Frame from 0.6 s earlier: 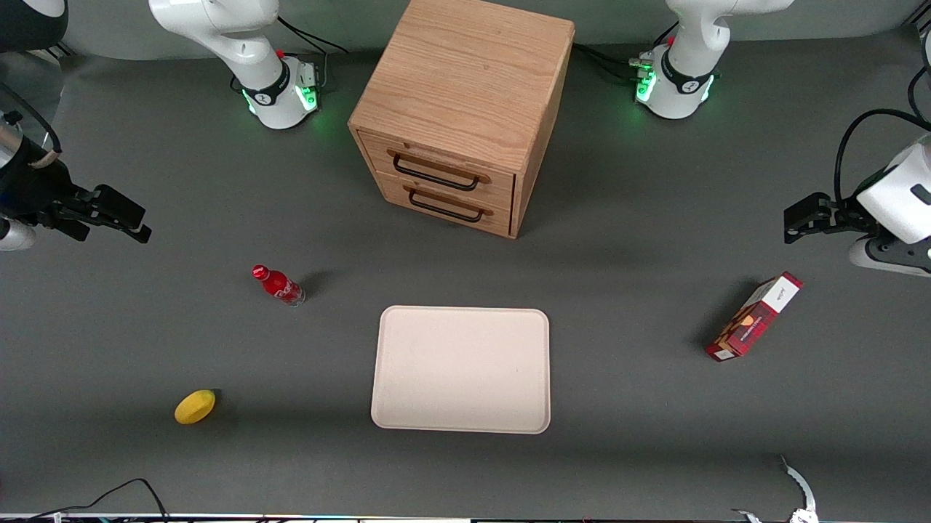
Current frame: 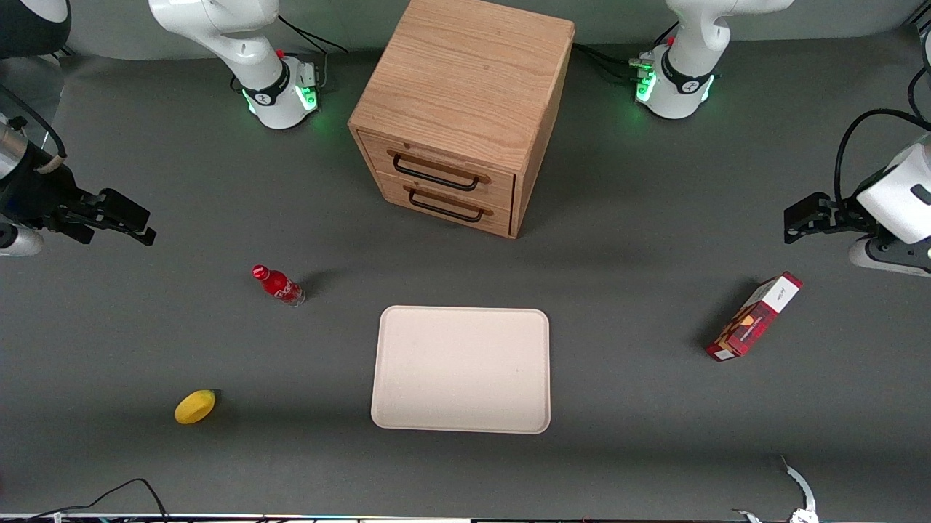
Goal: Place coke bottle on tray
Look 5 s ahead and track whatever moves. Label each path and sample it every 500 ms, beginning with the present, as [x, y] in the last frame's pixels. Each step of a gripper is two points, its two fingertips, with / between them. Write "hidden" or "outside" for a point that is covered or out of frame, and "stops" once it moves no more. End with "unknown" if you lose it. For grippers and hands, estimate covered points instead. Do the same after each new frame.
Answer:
red coke bottle: [279, 286] [279, 286] [279, 286] [279, 286] [279, 286] [277, 287] [270, 288] [281, 301] [310, 323] [338, 344] [361, 363]
gripper: [95, 239]/[152, 241] [146, 265]/[198, 267] [223, 294]/[268, 295] [240, 286]/[283, 286] [244, 276]/[284, 275] [248, 276]/[271, 276] [252, 277]/[266, 277] [199, 270]/[217, 271] [174, 270]/[193, 270] [295, 322]/[313, 321] [344, 362]/[360, 361]

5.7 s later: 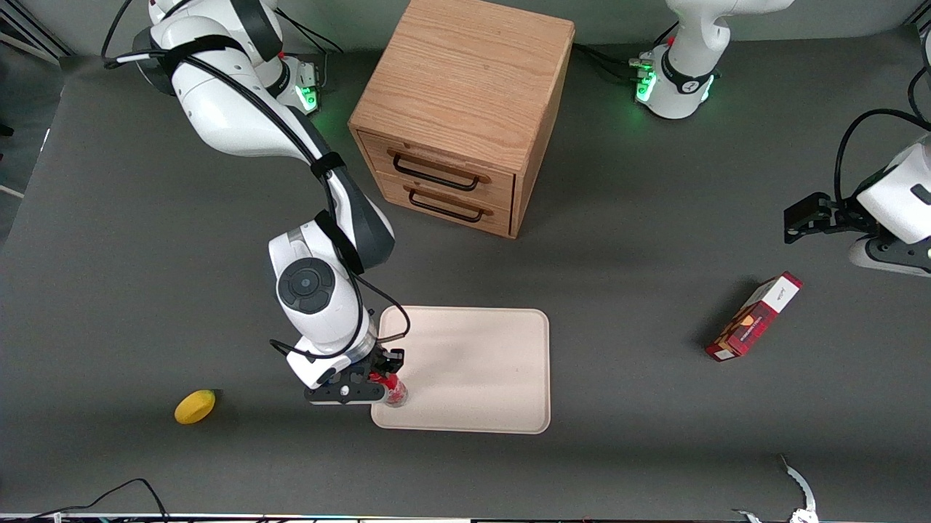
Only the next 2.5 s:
gripper: [370, 375]/[385, 375] [357, 375]/[396, 376] [308, 351]/[358, 353] [175, 273]/[231, 273] [67, 217]/[128, 215] unknown

